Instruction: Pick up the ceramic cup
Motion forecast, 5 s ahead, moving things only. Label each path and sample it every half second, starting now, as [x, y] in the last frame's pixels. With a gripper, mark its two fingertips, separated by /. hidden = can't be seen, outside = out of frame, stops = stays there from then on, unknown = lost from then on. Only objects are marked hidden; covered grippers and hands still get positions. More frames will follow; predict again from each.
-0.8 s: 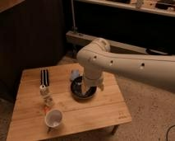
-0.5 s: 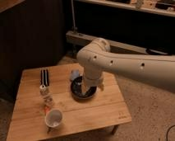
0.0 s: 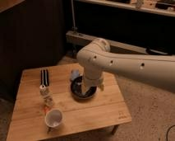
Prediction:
robot's right gripper: [83, 92]/[101, 88] [83, 92]/[101, 88] [83, 92]/[101, 88] [83, 92]/[101, 88] [83, 92]/[101, 88] [83, 91]/[101, 88] [77, 87]/[96, 84] [63, 100]/[81, 93] [53, 109]/[71, 100] [51, 113]/[68, 103] [50, 118]/[66, 107]

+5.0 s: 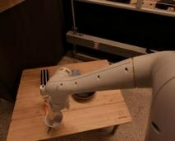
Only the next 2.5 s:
white ceramic cup: [54, 119] [54, 119] [54, 119] [54, 119] [60, 111] [66, 101]
robot's right gripper: [50, 118]/[66, 107] [51, 119]/[66, 108] [51, 116]/[66, 107] [55, 116]/[64, 110] [61, 112]/[62, 111] [71, 98]/[72, 97]

